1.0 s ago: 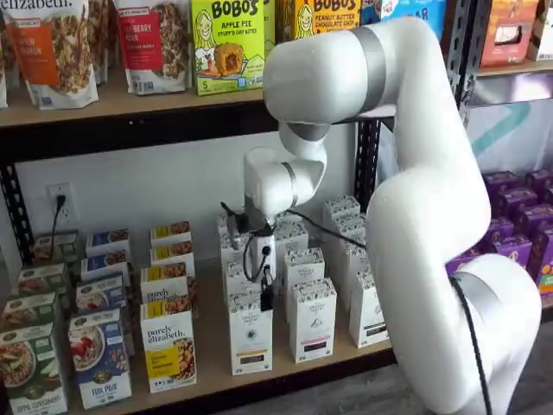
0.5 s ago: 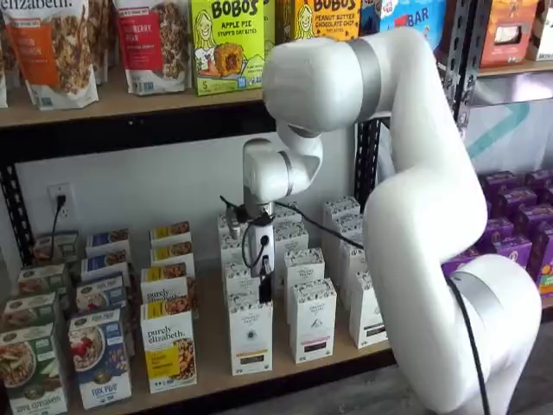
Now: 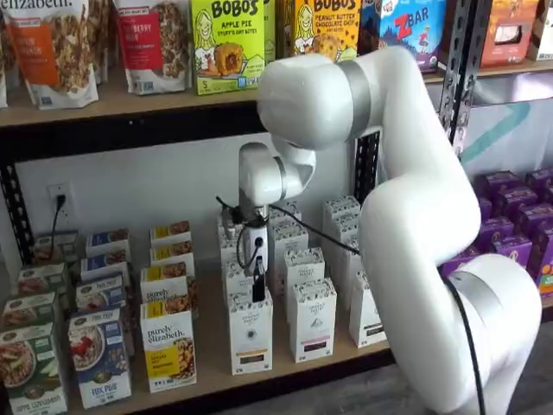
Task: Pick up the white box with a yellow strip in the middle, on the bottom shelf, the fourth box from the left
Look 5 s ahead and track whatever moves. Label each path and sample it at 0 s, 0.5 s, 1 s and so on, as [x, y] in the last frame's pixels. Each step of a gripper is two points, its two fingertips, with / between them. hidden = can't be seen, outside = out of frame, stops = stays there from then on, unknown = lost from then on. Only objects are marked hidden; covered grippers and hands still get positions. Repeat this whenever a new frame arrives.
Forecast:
gripper: [258, 297]/[251, 275] [256, 302]/[249, 280] [254, 311]/[247, 287] [254, 316]/[248, 292] [255, 320]/[248, 296] [255, 322]/[248, 299] [255, 323]/[248, 301] [255, 322]/[250, 304] [254, 321]/[250, 306] [257, 322]/[253, 308] [262, 327]/[257, 313]

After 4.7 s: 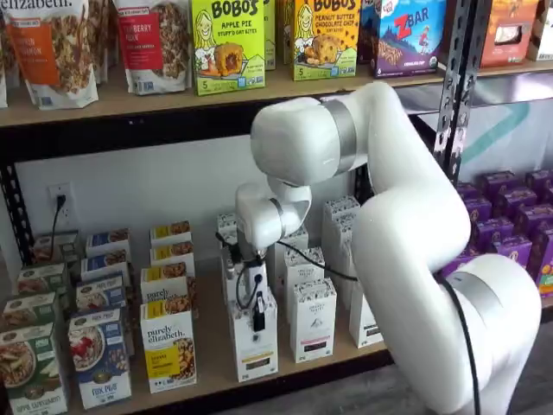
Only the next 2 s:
white box with yellow strip: [254, 338] [259, 340] [265, 338] [274, 331] [279, 319]
gripper: [259, 324]/[254, 310] [263, 327]/[258, 312] [270, 322]/[265, 306] [279, 311]/[273, 295] [286, 298]/[280, 282]

